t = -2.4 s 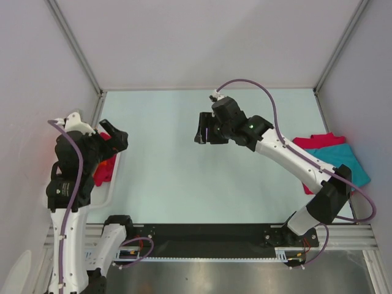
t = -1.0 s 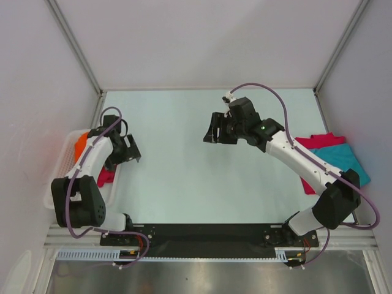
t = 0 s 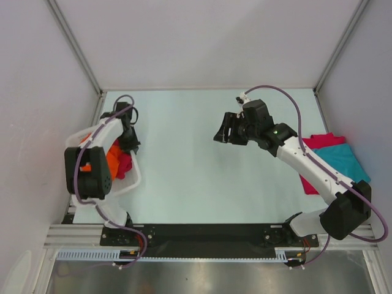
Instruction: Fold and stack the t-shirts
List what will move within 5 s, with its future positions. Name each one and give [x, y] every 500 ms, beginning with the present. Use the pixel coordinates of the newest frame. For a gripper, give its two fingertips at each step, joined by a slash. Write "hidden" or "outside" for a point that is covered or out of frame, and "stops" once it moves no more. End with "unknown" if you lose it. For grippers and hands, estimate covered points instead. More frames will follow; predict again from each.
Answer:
white plastic basket: [103, 160] [116, 131] [107, 131] [101, 141] [95, 154] [90, 161] [88, 164] [88, 164] [87, 164] [85, 165] [84, 165]
orange t-shirt: [102, 155] [114, 123] [104, 125] [98, 135] [93, 150] [90, 155] [89, 157] stops
crumpled crimson t-shirt: [120, 156] [132, 126] [123, 127] [117, 136] [112, 150] [108, 156] [107, 159] [107, 159] [106, 159] [104, 159] [103, 159]
robot's left gripper: [133, 154]/[135, 154] [146, 127]/[149, 127] [132, 127]/[135, 127] [130, 139]/[132, 138] [125, 150]/[128, 149] [118, 161]/[131, 153] [114, 143]/[133, 132] [144, 157]/[164, 153] [133, 180]/[153, 174] [121, 183]/[141, 173] [131, 143]/[153, 136]
robot's right gripper: [215, 138]/[226, 139] [216, 137]/[227, 139] [214, 136]/[225, 137] [214, 136]/[225, 138] [216, 139]/[227, 140] [219, 144]/[230, 145] [220, 147]/[230, 147] [220, 147]/[230, 147] [221, 149]/[231, 149] stops

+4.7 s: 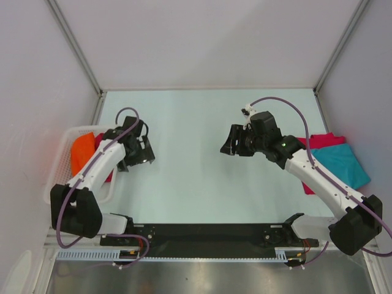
orange t-shirt: [86, 156] [86, 156] [86, 156] [86, 157] [87, 161] [87, 164] [104, 152] [136, 129] [161, 135] [173, 154] [184, 148]
robot's left gripper: [128, 170]/[149, 162] [110, 150]/[131, 143] [87, 165]/[108, 157] [82, 172]/[103, 163] [82, 173]/[102, 163] [88, 166]/[94, 163] [91, 161]/[91, 161] [91, 123]/[91, 123] [174, 132]/[174, 132] [175, 147]/[175, 147] [197, 142]/[197, 142]
robot's right gripper: [221, 150]/[231, 151] [221, 151]/[231, 151] [221, 151]/[231, 151] [221, 153]/[231, 154] [221, 153]/[231, 153] [221, 151]/[231, 151] [220, 152]/[229, 151] [216, 154]/[226, 154] stops

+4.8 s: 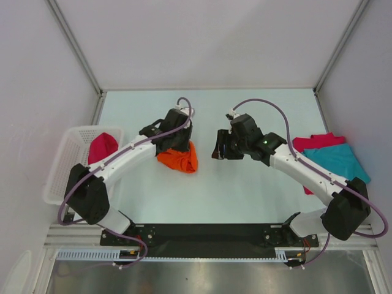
orange t-shirt: [178, 156] [192, 137] [177, 153] [178, 145] [179, 151] [179, 157] stops
robot's left gripper: [188, 147]/[188, 147] [183, 129]/[183, 129] [176, 147]/[176, 147] [170, 132]/[170, 132] [155, 137]/[178, 135] [143, 151]/[164, 145] [146, 157]/[167, 152] [146, 159]/[167, 154] [143, 161]/[164, 156] [138, 164]/[159, 158] [137, 167]/[158, 161]
robot's right gripper: [213, 156]/[223, 156] [213, 156]/[223, 156] [212, 157]/[222, 157] [211, 157]/[222, 157] [211, 158]/[222, 158] [207, 164]/[217, 164] [189, 180]/[198, 179] [184, 184]/[193, 182] [178, 176]/[188, 174] [183, 173]/[186, 172] [185, 167]/[185, 167]

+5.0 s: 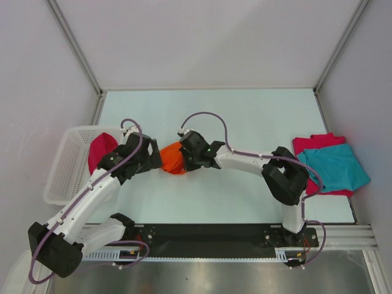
orange t-shirt: [178, 157] [179, 144] [185, 149] [208, 150] [226, 152] [218, 156] stops
robot's left gripper: [136, 167]/[158, 161] [141, 168]/[162, 163] [145, 167]/[166, 162] [153, 165]/[173, 160] [173, 143]/[192, 139] [170, 139]/[189, 134] [155, 142]/[175, 136] [154, 146]/[173, 140] [168, 150]/[186, 146] [183, 147]/[198, 143] [195, 146]/[195, 146]
robot's right gripper: [185, 168]/[185, 168] [186, 134]/[186, 134] [193, 121]/[193, 121] [207, 113]/[207, 113] [223, 112]/[223, 112] [211, 113]/[211, 113] [193, 126]/[193, 126] [191, 119]/[199, 118] [216, 123]/[225, 123] [231, 143]/[239, 144] [233, 153]/[241, 153]

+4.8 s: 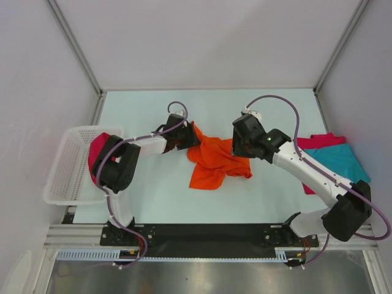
orange t-shirt: [216, 157] [215, 157] [172, 150] [170, 154] [168, 157] [168, 157] [168, 157] [167, 157] [172, 155] [177, 151] [180, 149]
robot's left gripper: [191, 146]/[200, 143] [188, 145]/[188, 145] [139, 117]/[139, 117] [145, 131]/[145, 131] [143, 130]/[143, 130] [143, 130]/[143, 130] [140, 130]/[140, 130] [140, 131]/[140, 131] [141, 132]/[141, 132] [139, 132]/[139, 132] [133, 133]/[133, 133]
robot's right gripper: [233, 151]/[241, 152] [233, 159]/[241, 160] [223, 164]/[230, 164] [211, 174]/[218, 174] [202, 183]/[209, 182] [195, 176]/[201, 176] [195, 175]/[195, 175] [196, 172]/[196, 172] [205, 162]/[205, 162] [247, 128]/[247, 128] [253, 124]/[253, 124]

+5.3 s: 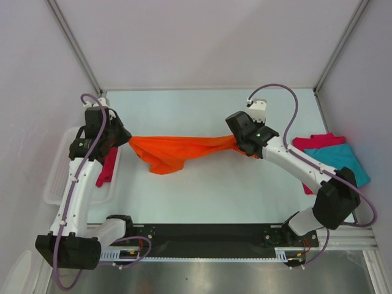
orange t-shirt: [183, 151] [179, 148] [176, 146] [175, 145] [174, 149] [177, 144] [171, 150] [180, 153] [204, 151] [203, 147] [201, 143]
robot's left gripper: [129, 134]/[129, 134] [99, 128]/[99, 128] [96, 125]/[96, 125] [86, 126]/[86, 126] [83, 124]/[83, 124] [87, 120]/[87, 120] [67, 126]/[67, 126] [83, 120]/[83, 120] [133, 124]/[133, 124] [137, 110]/[137, 110] [132, 115]/[146, 106]
robot's right gripper: [257, 132]/[257, 132] [276, 121]/[276, 121] [282, 116]/[282, 116] [281, 116]/[281, 116] [279, 111]/[279, 111] [277, 111]/[277, 111] [273, 114]/[273, 114] [278, 108]/[278, 108] [263, 120]/[263, 120] [252, 108]/[252, 108] [251, 109]/[258, 110]

